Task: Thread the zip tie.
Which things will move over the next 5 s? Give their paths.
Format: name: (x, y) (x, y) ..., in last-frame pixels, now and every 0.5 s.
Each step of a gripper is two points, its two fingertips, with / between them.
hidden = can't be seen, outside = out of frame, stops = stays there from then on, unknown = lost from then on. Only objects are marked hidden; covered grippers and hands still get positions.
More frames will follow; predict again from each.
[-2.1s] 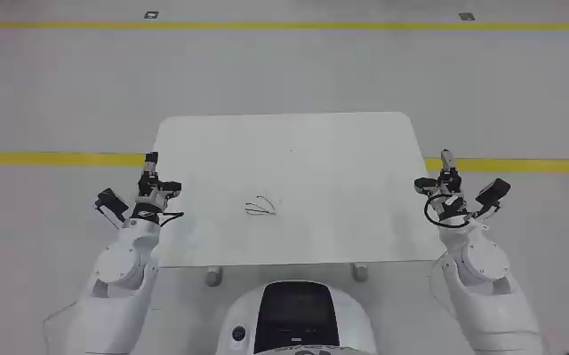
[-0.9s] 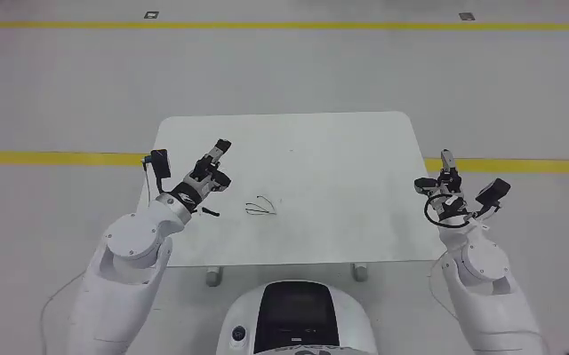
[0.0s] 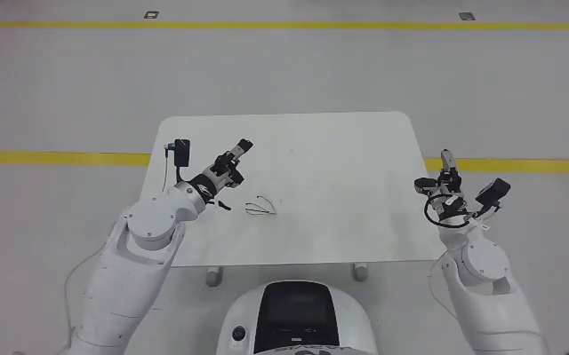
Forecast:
robot's left gripper: (235, 173)/(247, 142) (235, 173)/(247, 142) (235, 173)/(247, 142) (239, 166)/(262, 140) (241, 164)/(264, 137) (243, 162)/(265, 133) (250, 162)/(278, 138) (228, 186)/(268, 176) (239, 197)/(278, 188) (239, 204)/(278, 192) (239, 209)/(281, 206)

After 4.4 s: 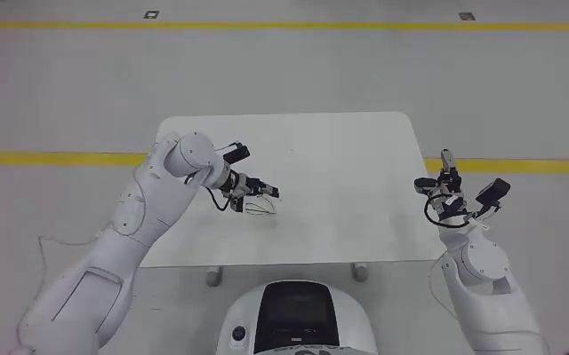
robot's left gripper: (239, 204)/(278, 192) (241, 210)/(283, 206) (234, 209)/(278, 206) (230, 210)/(274, 207) (229, 209)/(273, 205) (235, 208)/(278, 200) (230, 206)/(273, 196) (230, 206)/(273, 197) (233, 203)/(266, 195) (256, 205)/(257, 205) (255, 212)/(261, 211)

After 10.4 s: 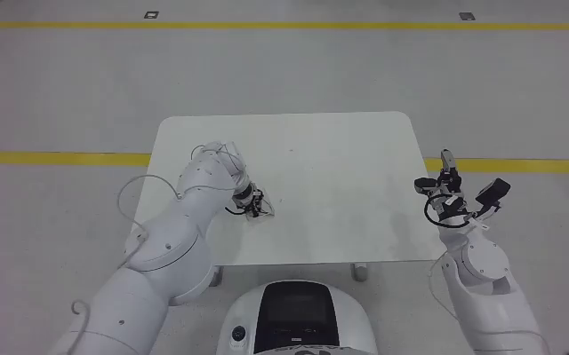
robot's left gripper: (256, 211)/(257, 210) (251, 213)/(267, 204) (253, 213)/(266, 204) (251, 215)/(264, 207) (256, 213)/(257, 213) (255, 211)/(256, 210) (250, 212)/(261, 206) (251, 210)/(258, 206) (246, 213)/(260, 205) (244, 215)/(259, 207) (242, 216)/(257, 209)

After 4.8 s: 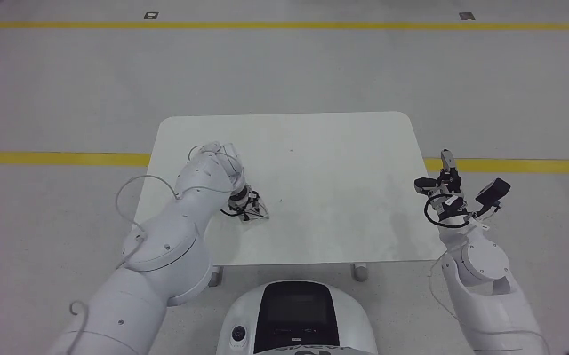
robot's left gripper: (242, 216)/(258, 209) (244, 215)/(258, 208) (244, 213)/(258, 206) (243, 215)/(258, 209) (241, 219)/(257, 211) (240, 219)/(253, 214) (239, 219)/(253, 213) (239, 220)/(250, 215) (245, 217)/(245, 216) stops

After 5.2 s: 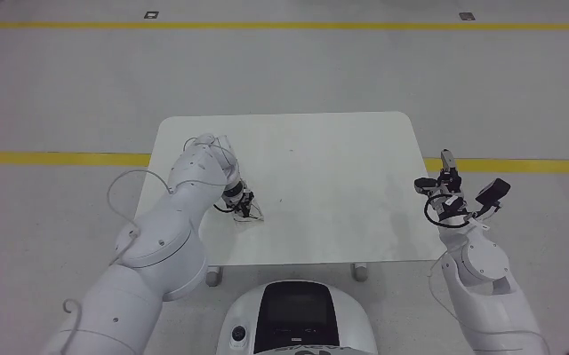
robot's left gripper: (246, 212)/(247, 212) (238, 208)/(239, 208) (245, 207)/(245, 207) (248, 205)/(248, 205) (245, 201)/(246, 201) (244, 201)/(244, 201) (241, 199)/(241, 199) (241, 202)/(242, 202) (240, 204)/(241, 204) (231, 208)/(250, 203) (232, 208)/(247, 204)

